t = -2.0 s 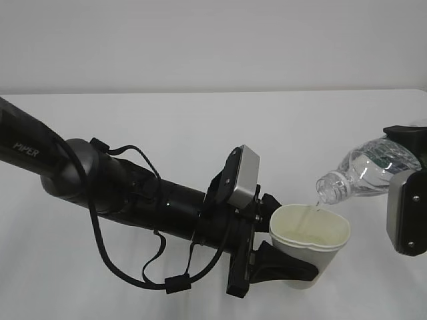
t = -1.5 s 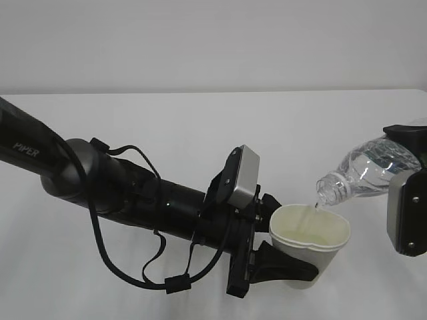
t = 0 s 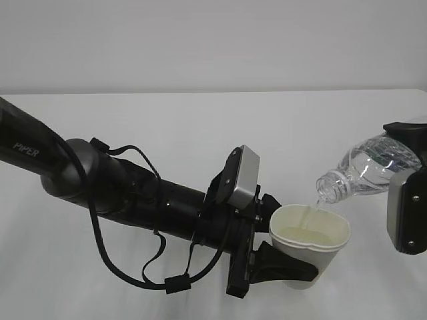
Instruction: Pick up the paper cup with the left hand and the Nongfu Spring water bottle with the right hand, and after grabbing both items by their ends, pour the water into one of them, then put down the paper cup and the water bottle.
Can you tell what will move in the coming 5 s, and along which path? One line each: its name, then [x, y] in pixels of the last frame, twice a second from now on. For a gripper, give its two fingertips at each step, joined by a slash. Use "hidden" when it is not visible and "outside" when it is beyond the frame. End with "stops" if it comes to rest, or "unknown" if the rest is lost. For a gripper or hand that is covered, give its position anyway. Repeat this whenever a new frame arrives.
white paper cup: [309, 244] [309, 244] [309, 244] [309, 244] [309, 244] [309, 244] [309, 244] [309, 244] [309, 244] [309, 244] [309, 234]
robot's left gripper: [314, 237]/[317, 269] [314, 237]/[317, 269] [314, 238]/[317, 269] [314, 238]/[317, 269] [314, 238]/[317, 269] [314, 238]/[317, 269] [314, 238]/[317, 269] [314, 238]/[317, 269] [314, 238]/[317, 269] [314, 238]/[317, 269] [313, 228]/[319, 258]

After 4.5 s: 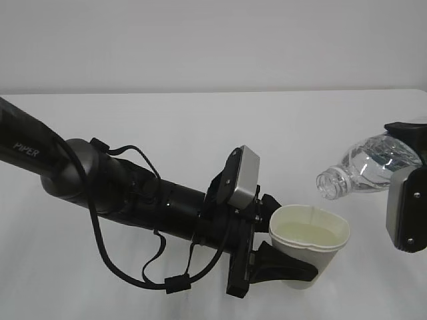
white paper cup: [309, 244] [309, 234] [308, 223] [306, 224] [305, 225] stops
clear water bottle with green label: [386, 161] [386, 156] [386, 151] [391, 130] [402, 112] [413, 103] [416, 106] [403, 123] [390, 135] [375, 133] [359, 135]
robot's left gripper: [314, 238]/[317, 269] [313, 227]/[319, 257] [313, 218]/[320, 246] [311, 217]/[319, 245] [307, 218]/[315, 246] stops
robot's right gripper: [389, 154]/[390, 128] [391, 154]/[396, 128] [390, 154]/[398, 128] [386, 148]/[403, 124] [384, 138]/[408, 119] [388, 120]/[414, 107] [398, 115]/[426, 105] [372, 144]/[397, 139] [362, 159]/[386, 153] [347, 151]/[369, 146] [335, 153]/[356, 148]

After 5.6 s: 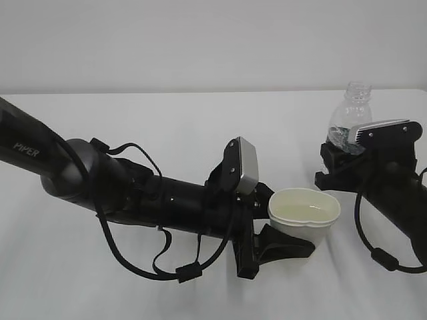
white paper cup: [304, 225] [304, 225] [304, 224] [304, 223] [304, 223] [304, 223] [304, 222] [282, 200] [258, 176] [234, 152] [212, 142]
clear water bottle with green label: [347, 135] [339, 137] [333, 138] [331, 141] [330, 144] stops
robot's left gripper: [305, 219]/[313, 246] [305, 219]/[313, 246] [305, 218]/[313, 245] [304, 218]/[313, 245] [304, 218]/[313, 245] [304, 218]/[313, 245] [304, 216]/[313, 243] [303, 202]/[313, 227] [283, 176]/[297, 196] [237, 150]/[251, 165] [212, 138]/[225, 151]
robot's right gripper: [324, 152]/[344, 148] [317, 152]/[335, 150] [313, 154]/[331, 152] [310, 157]/[329, 155] [305, 157]/[334, 153] [306, 160]/[337, 156] [315, 169]/[348, 165] [329, 176]/[365, 170] [340, 162]/[378, 157] [341, 159]/[379, 154] [342, 159]/[380, 154]

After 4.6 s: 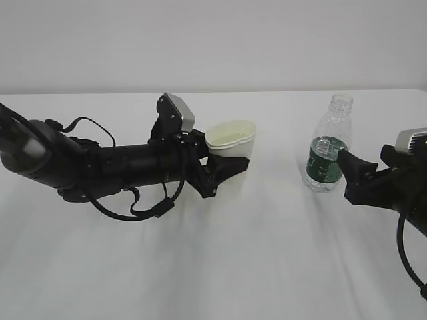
white paper cup: [232, 149] [209, 141] [186, 133] [156, 130] [133, 130] [116, 129] [105, 125] [103, 133] [103, 135] [103, 139] [102, 145]
robot's left gripper: [233, 148]/[246, 162] [210, 137]/[223, 150] [188, 130]/[201, 142] [158, 128]/[171, 138] [137, 128]/[152, 137] [113, 130]/[131, 136] [103, 126]/[121, 130] [100, 134]/[118, 138] [100, 135]/[118, 139] [99, 143]/[117, 146] [99, 145]/[117, 149]

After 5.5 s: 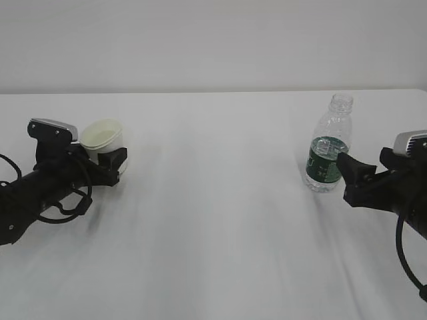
robot's left gripper: [100, 146]/[122, 151] [99, 146]/[126, 153] [98, 152]/[127, 160] [89, 171]/[118, 177] [80, 176]/[110, 182] [80, 181]/[108, 184] [80, 183]/[108, 185] [63, 156]/[92, 157] [41, 125]/[72, 125] [34, 122]/[66, 121] [12, 105]/[46, 100]
robot's right gripper: [341, 161]/[379, 156] [340, 162]/[378, 156] [339, 162]/[377, 156] [342, 175]/[380, 170] [347, 193]/[384, 187] [355, 219]/[393, 213] [352, 230]/[389, 223] [352, 229]/[389, 224] [346, 206]/[383, 202] [333, 177]/[369, 174] [324, 149]/[359, 147]

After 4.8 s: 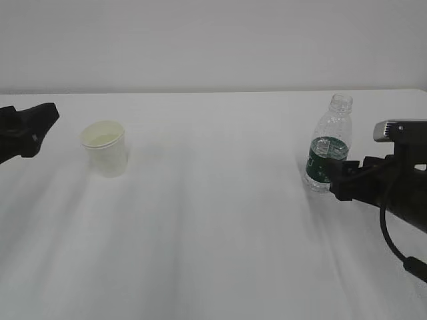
robot's left gripper: [18, 109]/[51, 106] [3, 70]/[37, 65] outside/[18, 34] outside outside outside stops
robot's right gripper: [326, 167]/[361, 165] [323, 110]/[359, 106] [341, 73]/[381, 68] [369, 57]/[413, 51] [405, 41]/outside outside outside outside stops

